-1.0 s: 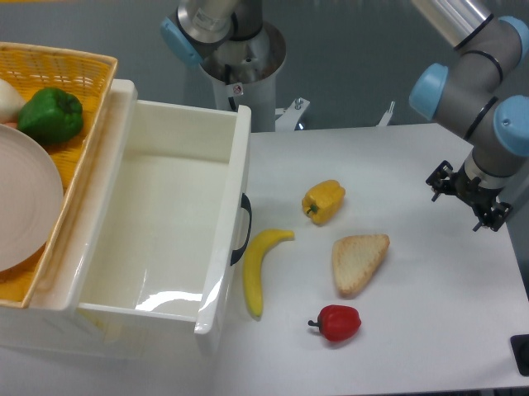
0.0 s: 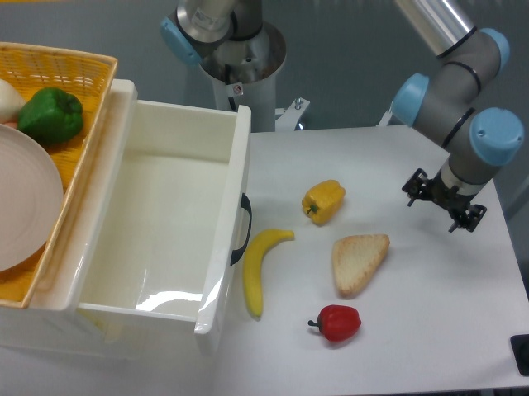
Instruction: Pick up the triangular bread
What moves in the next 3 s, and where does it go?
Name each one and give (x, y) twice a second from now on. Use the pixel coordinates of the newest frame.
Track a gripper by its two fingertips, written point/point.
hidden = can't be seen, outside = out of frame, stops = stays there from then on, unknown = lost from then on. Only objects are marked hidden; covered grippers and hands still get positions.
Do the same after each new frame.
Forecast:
triangular bread slice: (358, 261) (358, 261) (358, 261) (358, 261) (359, 263) (379, 257) (405, 250)
gripper: (450, 224)/(412, 201) (423, 239)/(386, 215) (403, 236)/(369, 210) (391, 249)/(359, 222) (374, 238)/(374, 238) (400, 229)/(400, 229) (429, 219)/(429, 219)

